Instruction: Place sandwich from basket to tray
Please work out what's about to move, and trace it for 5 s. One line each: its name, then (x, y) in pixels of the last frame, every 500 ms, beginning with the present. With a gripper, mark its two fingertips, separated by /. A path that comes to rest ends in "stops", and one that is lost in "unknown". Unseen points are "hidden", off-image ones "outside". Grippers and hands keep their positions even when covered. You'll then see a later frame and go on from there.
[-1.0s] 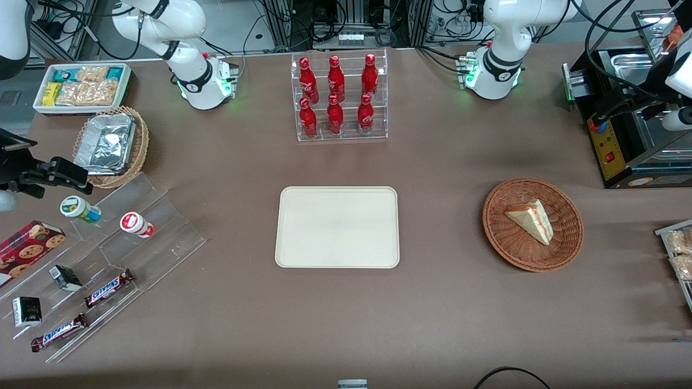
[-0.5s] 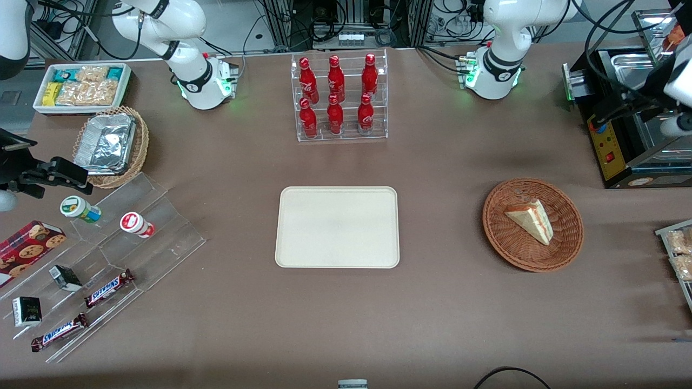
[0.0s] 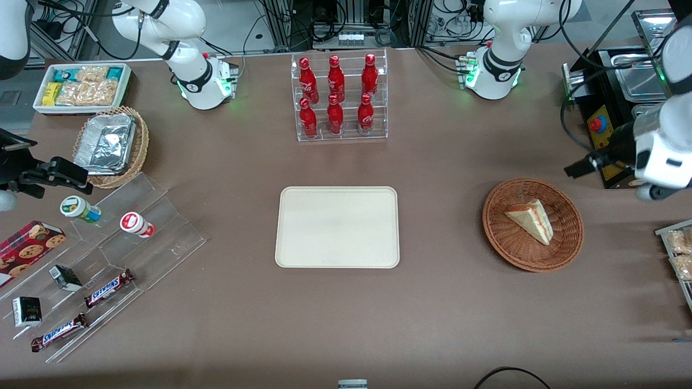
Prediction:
triangular sandwich: (532, 220) (532, 220) (532, 220) (532, 220) (532, 220) (532, 220) (532, 220) (534, 220) (525, 216) (505, 210) (460, 208)
gripper: (569, 171)/(602, 153) (555, 200)/(579, 175) (541, 209)/(560, 184) (531, 215)/(548, 191) (529, 215)/(546, 193) (525, 219)/(541, 197) (527, 217)/(536, 205) (532, 215)/(535, 211) (542, 206)/(546, 201) (512, 194)/(518, 190) (453, 189)/(460, 186)

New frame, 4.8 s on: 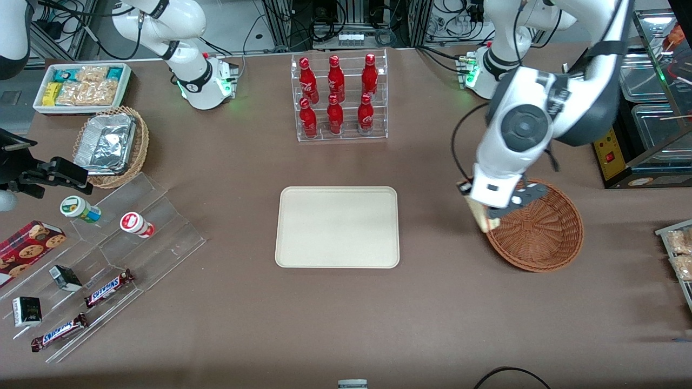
triangular sandwich: (480, 207) (425, 209) (382, 212) (376, 221) (373, 226) stops
gripper: (477, 189)/(484, 186) (412, 190)/(419, 188) (377, 192)/(384, 191) (371, 207)/(377, 206) (371, 213)/(378, 212) (360, 216)/(382, 214) (368, 195)/(401, 188) (427, 179)/(464, 166) (508, 161)/(548, 147) (562, 125)/(603, 112) (573, 110)/(614, 99)

